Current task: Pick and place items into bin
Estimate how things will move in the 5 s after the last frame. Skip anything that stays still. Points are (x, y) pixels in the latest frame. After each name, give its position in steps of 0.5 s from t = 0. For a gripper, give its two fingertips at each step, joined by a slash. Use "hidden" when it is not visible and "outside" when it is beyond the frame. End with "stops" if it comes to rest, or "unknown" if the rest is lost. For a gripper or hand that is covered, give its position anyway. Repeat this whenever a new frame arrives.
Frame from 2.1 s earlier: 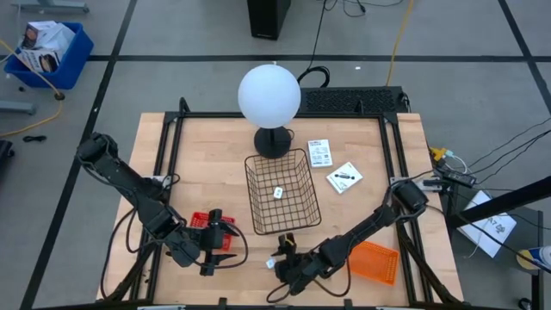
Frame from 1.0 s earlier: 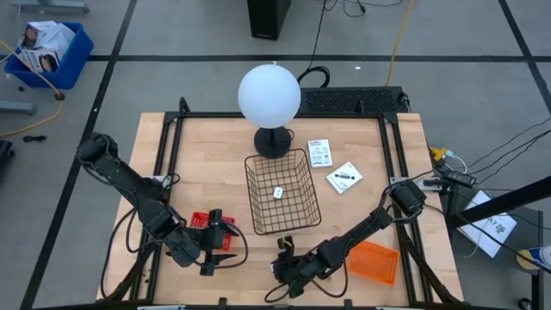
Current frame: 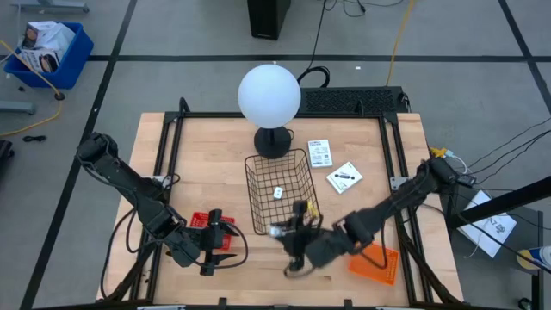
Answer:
small white charger: (276, 231) hidden hidden hidden hidden hidden (282, 205) stops
robot's right gripper: (271, 232)/(272, 225) (270, 201)/(271, 195) (274, 204)/(274, 199) (277, 206)/(277, 200) (280, 206)/(280, 200) (279, 207)/(280, 200) (280, 208)/(280, 201) (295, 199)/(295, 198) (319, 185)/(320, 185) (343, 191)/(343, 190) (348, 201)/(349, 192)

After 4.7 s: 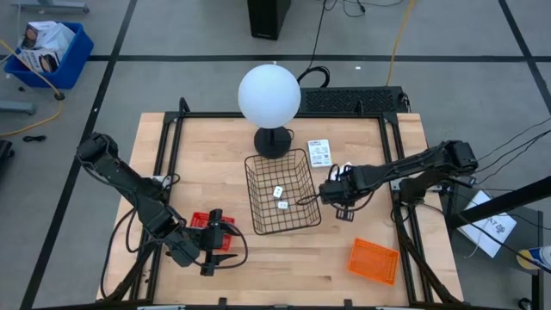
robot's left gripper: (240, 236)/(238, 255) (241, 234)/(239, 253) (250, 222)/(249, 241) (263, 223)/(260, 244) (265, 219)/(263, 239) (265, 218)/(263, 238) (265, 218)/(263, 238) (268, 221)/(266, 241) stops
robot's right gripper: (344, 196)/(345, 194) (345, 201)/(347, 191) (346, 207)/(347, 197) (356, 207)/(355, 199) (359, 204)/(358, 195) (349, 211)/(348, 203) (342, 201)/(342, 193) (338, 195)/(339, 187) (340, 191)/(341, 184) (342, 194)/(343, 186) (341, 199)/(341, 195)

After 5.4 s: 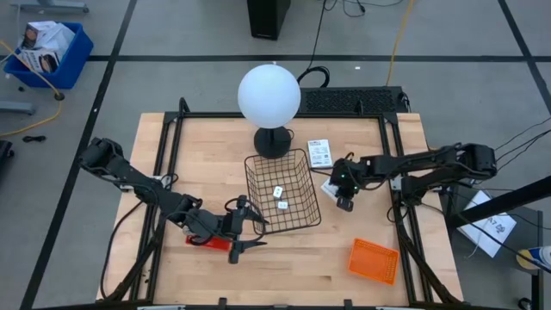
white box with product picture: (338, 185) (340, 183) (339, 183) (339, 181) (340, 184) (343, 194) (348, 207) (360, 228) (365, 240) (367, 247) (370, 255)
robot's left gripper: (270, 223)/(268, 243) (270, 223)/(268, 243) (270, 223)/(268, 243) (270, 223)/(268, 243) (270, 223)/(268, 243) (271, 219)/(269, 239) (271, 219)/(270, 238) (271, 216)/(271, 235) (274, 205)/(275, 223) stops
robot's right gripper: (339, 194)/(339, 194) (336, 189)/(336, 189) (335, 187)/(335, 187) (335, 185)/(335, 185) (337, 189)/(337, 189) (341, 194)/(341, 194) (348, 210)/(348, 210) (363, 234)/(363, 234) (372, 256)/(372, 256) (374, 265)/(374, 265) (374, 270)/(374, 270)

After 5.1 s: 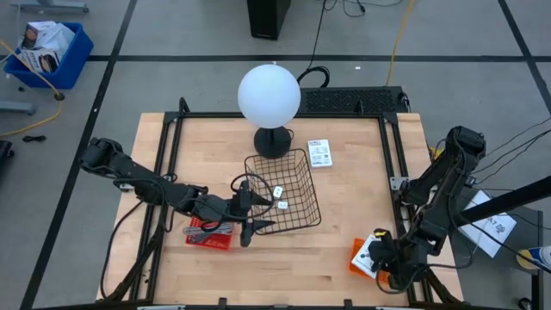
robot's left gripper: (274, 204)/(276, 222) (274, 204)/(276, 221) (274, 204)/(276, 221) (274, 204)/(276, 222) (274, 204)/(276, 221) (279, 204)/(279, 213) stops
robot's right gripper: (374, 271)/(374, 271) (370, 275)/(369, 268) (367, 282)/(364, 272) (336, 235)/(336, 227) (324, 172)/(327, 167) (327, 145)/(327, 145) (322, 139)/(322, 139) (324, 150)/(324, 150) (325, 161)/(325, 161) (327, 173)/(327, 173) (327, 175)/(327, 175)

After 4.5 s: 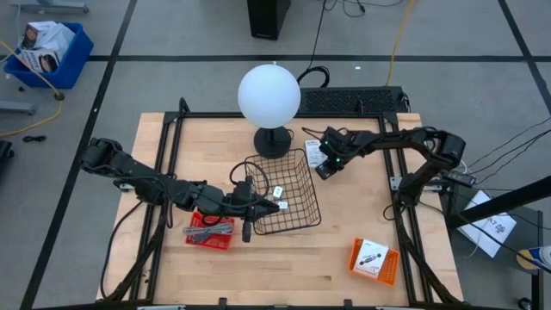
white box with printed text: (317, 153) (317, 153) (317, 153) (318, 154) (322, 165) (326, 176) (330, 191) (334, 208) (331, 220) (326, 230) (326, 231)
robot's right gripper: (327, 173)/(327, 173) (327, 175)/(327, 175) (320, 155)/(320, 155) (320, 159)/(320, 159) (328, 175)/(328, 175) (337, 186)/(337, 186) (343, 199)/(343, 199) (339, 214)/(339, 214) (335, 226)/(335, 226) (332, 236)/(332, 236) (331, 245)/(331, 245)

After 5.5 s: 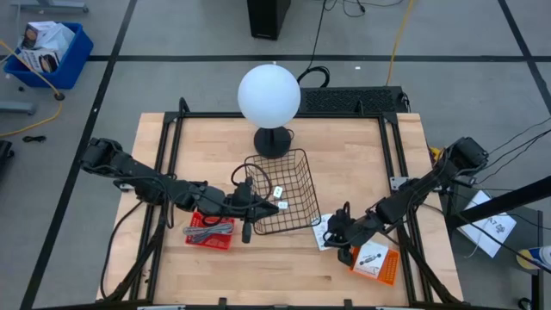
small white plug adapter: (278, 192) (278, 192) (278, 192) (278, 192) (274, 193) (270, 194) (272, 189) (273, 178) stops
white box with printed text: (326, 232) (326, 232) (326, 232) (325, 233) (317, 239) (307, 245) stops
black wire basket: (282, 191) (282, 191) (282, 191) (281, 192) (277, 194) (271, 195) (272, 190) (274, 183) stops
robot's left gripper: (279, 208)/(279, 211) (277, 221)/(277, 221) (278, 242)/(278, 243) (280, 288)/(279, 288) (281, 297)/(280, 297) (281, 292)/(281, 293) (280, 258)/(280, 258) (282, 246)/(282, 246) (285, 269)/(285, 269) (282, 271)/(282, 271) (286, 282)/(286, 282)
robot's right gripper: (324, 246)/(324, 246) (333, 228)/(333, 228) (336, 217)/(336, 217) (333, 212)/(333, 212) (329, 233)/(329, 233) (325, 241)/(325, 241) (323, 245)/(323, 245) (323, 246)/(323, 246) (321, 254)/(321, 254) (318, 262)/(318, 262) (323, 258)/(323, 258)

